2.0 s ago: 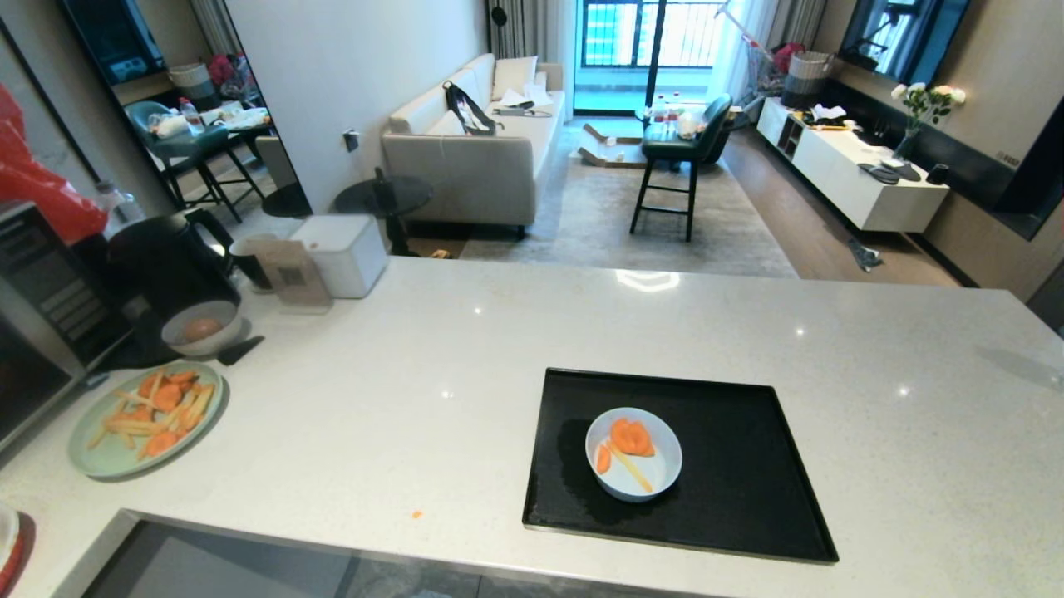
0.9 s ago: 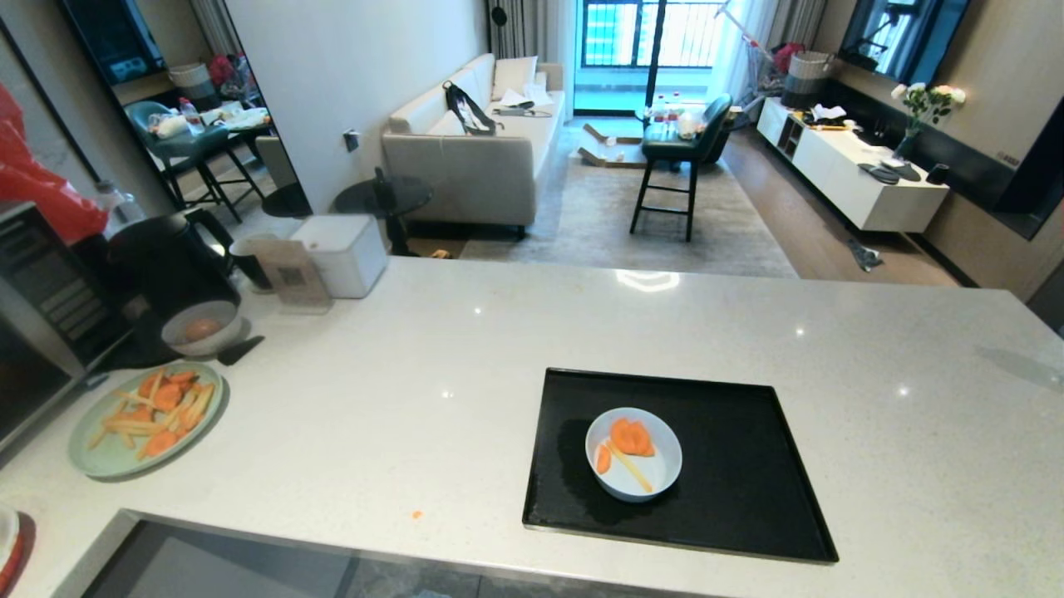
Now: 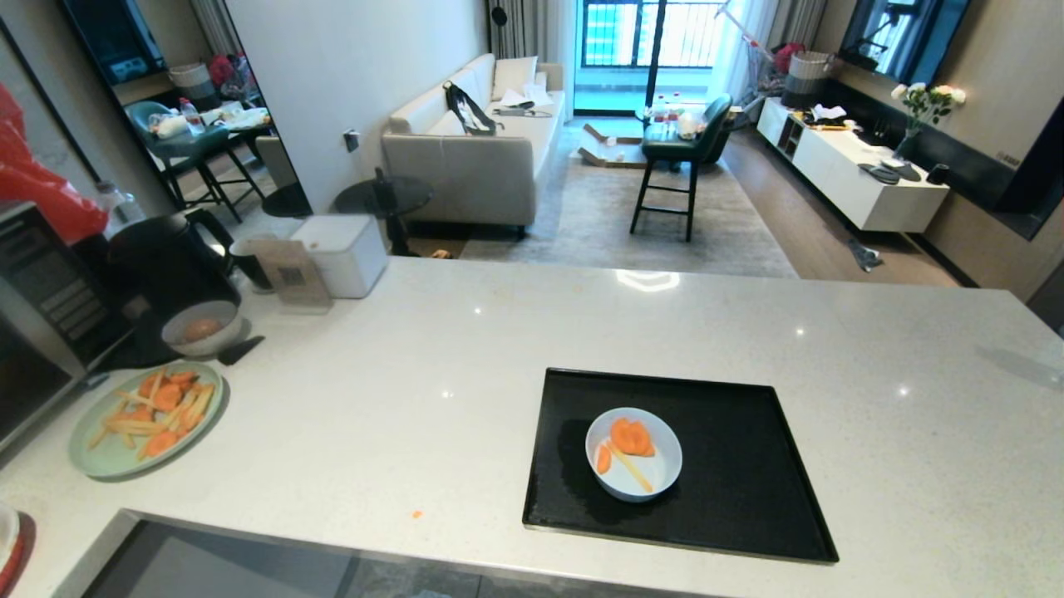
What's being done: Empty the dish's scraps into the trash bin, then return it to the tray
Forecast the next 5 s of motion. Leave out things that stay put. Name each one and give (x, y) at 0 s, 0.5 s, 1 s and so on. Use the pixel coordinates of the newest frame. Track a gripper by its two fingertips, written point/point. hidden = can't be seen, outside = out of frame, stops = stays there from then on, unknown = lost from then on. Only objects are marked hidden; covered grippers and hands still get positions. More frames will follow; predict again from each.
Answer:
robot's left gripper: outside (211, 457)/(213, 459) (368, 380)/(369, 382) (447, 407)/(467, 427) (493, 380)/(535, 427) (538, 364)/(586, 424) (568, 371)/(617, 431) (563, 393)/(613, 450) (552, 391)/(602, 444) (543, 391)/(592, 443) (545, 400)/(594, 453)

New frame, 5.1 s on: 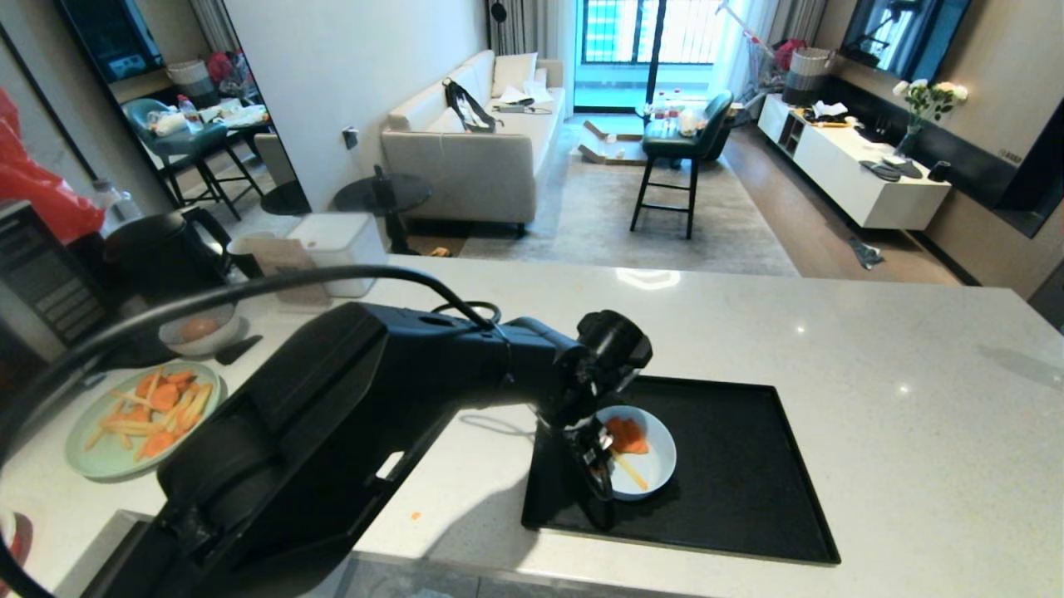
light blue bowl with food scraps: (627, 452) (627, 452) (621, 454) (614, 456) (595, 446) (570, 430) (552, 409) (418, 380) (181, 427) (132, 528) (126, 565)
robot's left gripper: (545, 401)/(594, 455) (552, 406)/(595, 453) (571, 433)/(577, 440) (568, 448)/(571, 452) (561, 430)/(564, 433) (536, 399)/(538, 401) (511, 384)/(513, 385) (380, 353)/(383, 353) (125, 425)/(130, 424) (69, 543)/(74, 542) (52, 590)/(58, 589)

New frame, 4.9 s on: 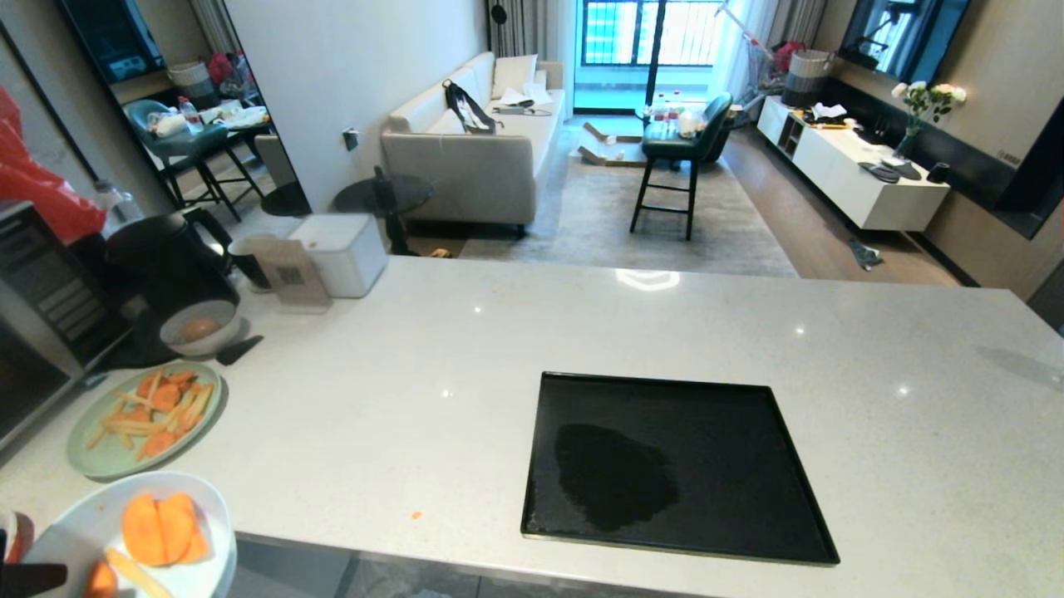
light blue bowl with food scraps: (125, 561) (136, 585) (146, 558) (145, 555) (141, 553) (141, 553) (142, 557) (138, 567) (135, 575) stops
robot's left gripper: (54, 580)/(59, 579) outside (88, 563)/(93, 562) (86, 559)/(91, 558) (79, 558)/(84, 557) (79, 559)/(85, 558) (81, 568)/(86, 567) (73, 580)/(79, 580) stops

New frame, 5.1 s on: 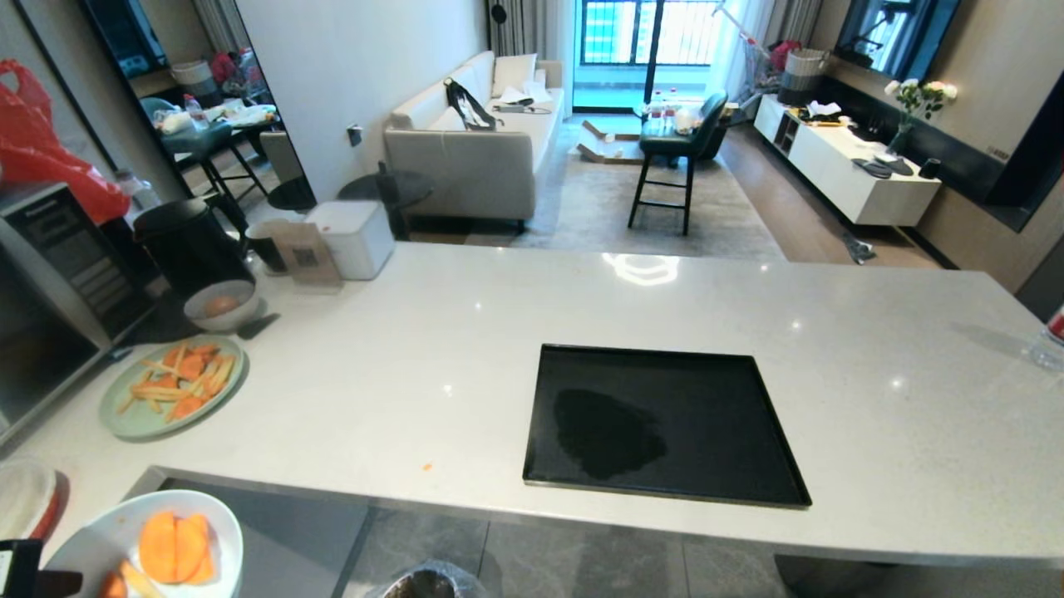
light blue bowl with food scraps: (138, 576) (140, 577) (142, 578) (143, 580) (144, 583) (145, 586) (149, 592) (151, 594) stops
robot's left gripper: (69, 587)/(74, 586) (73, 590)/(78, 589) (77, 586)/(83, 586) (79, 591)/(84, 590) (78, 592)/(83, 591) outside outside outside outside outside outside

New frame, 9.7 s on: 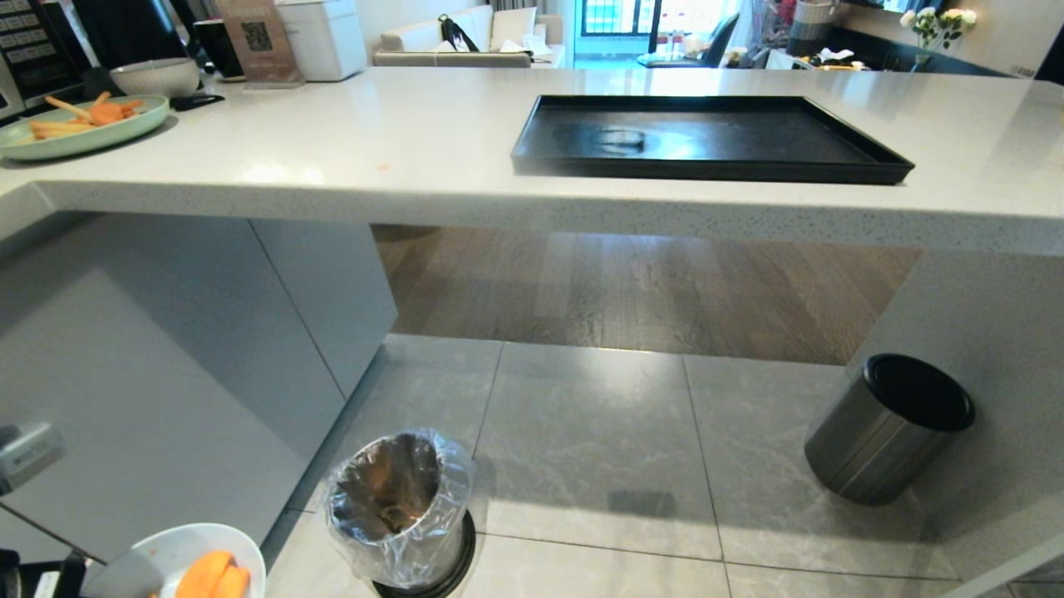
robot's left gripper: outside outside outside outside outside outside outside (115, 590)/(120, 590) stops

